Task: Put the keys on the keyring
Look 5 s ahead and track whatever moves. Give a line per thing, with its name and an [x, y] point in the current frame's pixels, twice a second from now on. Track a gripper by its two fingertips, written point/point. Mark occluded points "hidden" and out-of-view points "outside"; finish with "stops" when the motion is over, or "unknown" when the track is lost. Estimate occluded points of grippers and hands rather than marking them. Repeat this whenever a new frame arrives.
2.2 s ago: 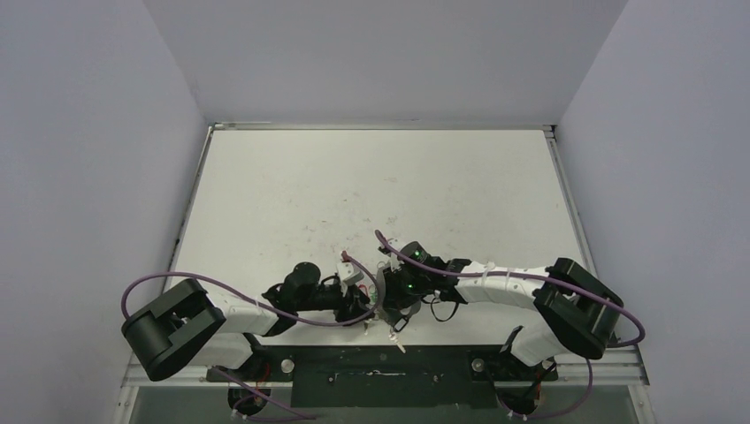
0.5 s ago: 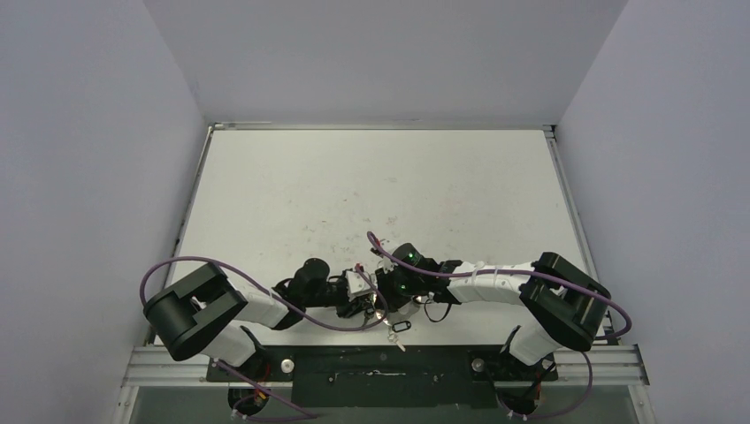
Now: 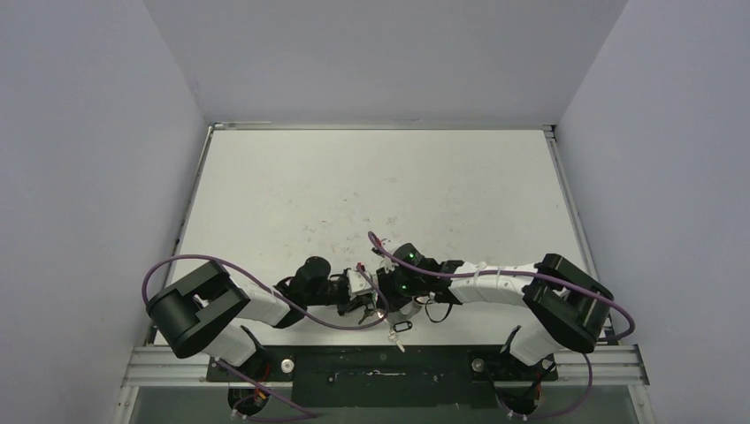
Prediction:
large flat metal keyring: [397, 300] [398, 299] [398, 300] [397, 300] [396, 301] [395, 301] [394, 301] [394, 301] [394, 301] [389, 289] [381, 284]
silver key with black tag: [398, 333] [400, 334] [400, 333] [397, 333] [394, 333] [391, 334] [391, 332] [390, 331] [390, 331] [385, 325] [369, 312]
second silver key with black tag: [369, 314] [368, 313] [369, 309] [367, 310] [365, 310] [363, 310] [362, 310] [362, 310] [363, 311] [361, 306] [355, 299]
robot's left gripper: [374, 297]/[375, 300] [377, 300]/[377, 300] [372, 295]/[372, 297] [368, 295]/[369, 298] [362, 287]/[366, 294] [369, 293]/[373, 298] [369, 289]/[373, 293] [370, 288]/[373, 292] [375, 300]/[375, 300] [375, 288]/[375, 288] [370, 276]/[370, 276]
robot's right gripper: [378, 305]/[378, 305] [383, 294]/[387, 292] [377, 300]/[383, 298] [372, 297]/[375, 296] [371, 296]/[372, 296] [377, 299]/[377, 299] [376, 300]/[376, 300] [374, 299]/[374, 299] [375, 298]/[375, 298] [386, 290]/[389, 289] [393, 277]/[404, 266]

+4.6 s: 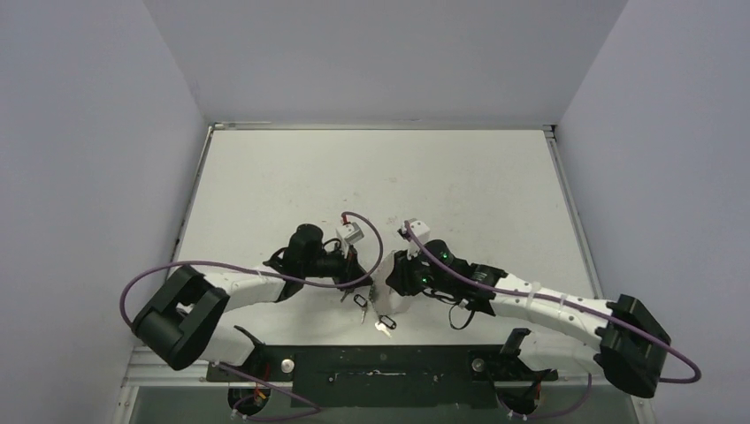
large flat metal keyring: [388, 287] [380, 284] [377, 296] [374, 304] [370, 305] [368, 305] [369, 305] [370, 304] [369, 300] [370, 289] [367, 270]
silver key with black tag: [384, 324] [367, 310] [359, 313] [357, 316] [352, 314] [349, 312] [351, 315] [350, 313] [349, 313] [352, 306] [355, 289]
second silver key with black tag: [361, 305] [354, 298] [356, 305] [355, 310] [351, 310] [349, 310] [349, 311] [349, 310] [347, 309] [349, 302] [354, 286]
robot's left gripper: [374, 281]/[374, 281] [371, 277]/[371, 277] [374, 290]/[374, 290] [374, 294]/[374, 294] [373, 294]/[373, 294] [366, 282]/[367, 293] [367, 280]/[369, 295] [374, 290]/[374, 290] [372, 286]/[372, 286] [371, 270]/[371, 270] [366, 238]/[366, 238]
robot's right gripper: [387, 281]/[391, 279] [391, 279]/[403, 265] [380, 290]/[386, 275] [375, 297]/[377, 286] [371, 296]/[371, 296] [373, 291]/[373, 291] [375, 293]/[375, 293] [375, 292]/[375, 292] [378, 295]/[384, 278] [378, 293]/[388, 270] [370, 293]/[390, 261]

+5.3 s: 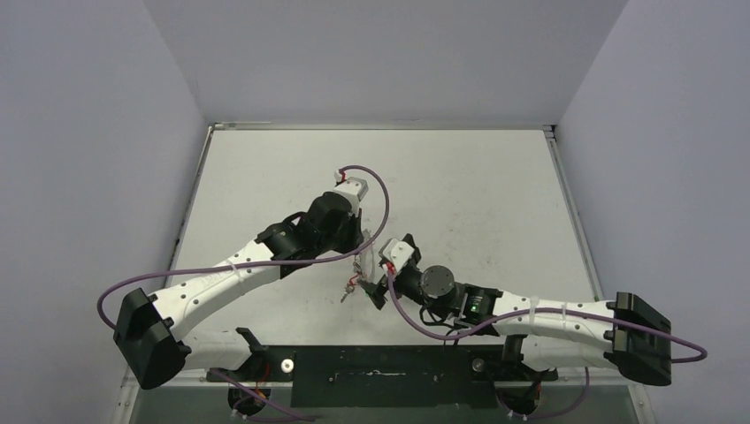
large flat metal keyring: [366, 258] [363, 250] [364, 246] [361, 248] [357, 251] [356, 252] [362, 249] [372, 245] [373, 241] stops
silver key with black tag: [357, 279] hidden hidden hidden hidden hidden hidden [397, 273] stops
second silver key with black tag: [356, 275] hidden hidden hidden hidden hidden hidden [393, 266] [390, 264] stops
robot's left gripper: [363, 238]/[363, 238] [361, 238]/[361, 238] [364, 237]/[364, 237] [358, 245]/[358, 245] [354, 248]/[354, 248] [345, 251]/[345, 251] [340, 252]/[344, 255] [337, 254]/[355, 258] [359, 243]/[370, 243] [370, 233]/[376, 231] [373, 234]/[376, 233]
robot's right gripper: [358, 281]/[382, 250] [355, 269]/[374, 249] [381, 258]/[381, 258] [381, 262]/[381, 262] [380, 263]/[380, 263] [386, 265]/[386, 265] [387, 266]/[387, 266] [396, 262]/[396, 262] [394, 256]/[394, 256] stops

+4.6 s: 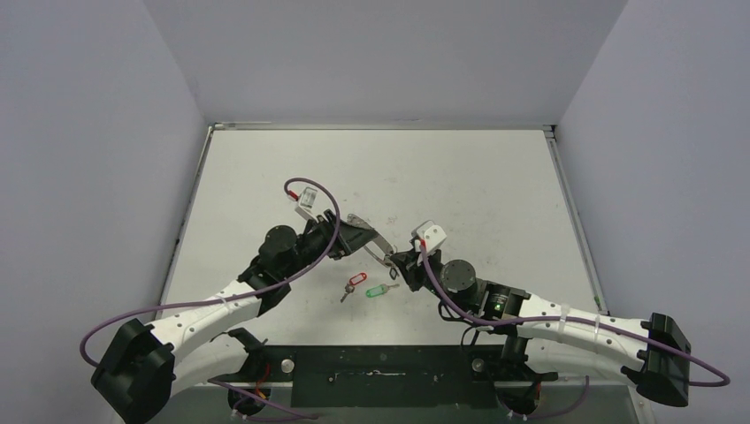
large flat metal keyring: [370, 238] [370, 239] [369, 240] [370, 242] [370, 247] [359, 257] [358, 267] [365, 267] stops
silver key with black tag: [393, 271] [393, 271] [393, 272] [394, 272] [395, 272] hidden hidden [378, 296] [373, 296] [368, 297] [363, 298]
second silver key with black tag: [388, 262] [387, 263] [387, 264] [389, 264] [389, 266] hidden hidden [376, 292] [371, 292] [366, 293] [361, 294]
robot's left gripper: [370, 233]/[376, 231] [373, 232]/[374, 231] [369, 228]/[369, 228] [370, 231]/[370, 231] [371, 237]/[371, 237] [366, 250]/[366, 250] [368, 258]/[368, 258] stops
robot's right gripper: [392, 255]/[392, 255] [392, 255]/[392, 255] [392, 255]/[392, 255] [392, 255]/[392, 255] [392, 257]/[392, 257] [379, 268]/[395, 248] [375, 260]/[389, 240] [375, 264]/[381, 247] [370, 267]/[372, 258] stops

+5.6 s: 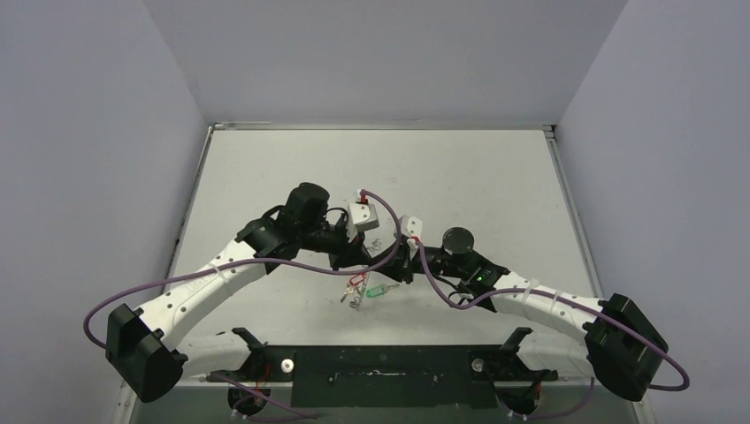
large flat metal keyring: [367, 266] [369, 270] [370, 275] [370, 278] [369, 277] [369, 277] [368, 278] stops
silver key with black tag: [356, 300] [368, 303] [373, 306] [373, 310] [375, 307] [374, 308] [371, 309] [364, 310] [357, 312] [352, 314] [345, 308]
second silver key with black tag: [355, 296] [366, 299] [372, 302] [373, 306] [373, 303] [373, 304] [370, 305] [364, 307] [357, 309] [352, 310] [346, 305]
robot's left gripper: [373, 261]/[373, 261] [372, 262]/[372, 262] [359, 253]/[363, 267] [355, 265]/[360, 279] [361, 258]/[364, 266] [365, 261]/[367, 266] [368, 266]/[368, 267] [368, 268]/[368, 268] [363, 266]/[363, 266] stops
robot's right gripper: [368, 266]/[368, 264] [368, 266]/[368, 266] [371, 268]/[371, 268] [371, 268]/[371, 268] [371, 268]/[371, 268] [371, 268]/[371, 268] [371, 268]/[371, 268] [371, 276]/[376, 257] [377, 273]/[382, 255] [359, 279]/[361, 269] [358, 272]/[358, 272]

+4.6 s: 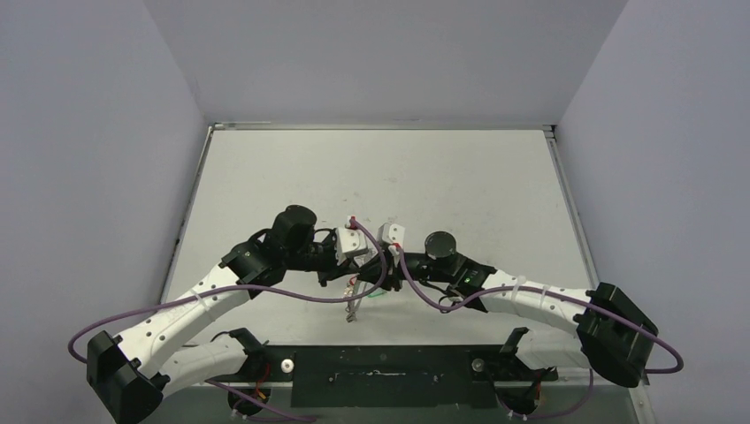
large flat metal keyring: [360, 285] [366, 281] [369, 279] [366, 278] [366, 277] [366, 277] [366, 278] [365, 279] [368, 298] [378, 310] [393, 316]
silver key with black tag: [350, 314] [350, 309] [362, 311] [362, 313] [355, 311] [358, 309] [363, 309] [367, 310] [371, 340] [382, 353] [396, 356]
second silver key with black tag: [350, 310] [350, 305] [360, 308] [361, 309] [356, 307] [358, 305] [362, 306] [367, 308] [365, 334] [363, 346] [368, 349]
robot's right gripper: [357, 275]/[358, 272] [362, 270]/[362, 270] [367, 270]/[367, 270] [366, 266]/[366, 266] [367, 265]/[367, 265] [366, 272]/[366, 272] [366, 277]/[367, 268] [369, 278]/[373, 257] [363, 273]/[364, 269] [374, 276]/[382, 258] [381, 275]/[399, 254]

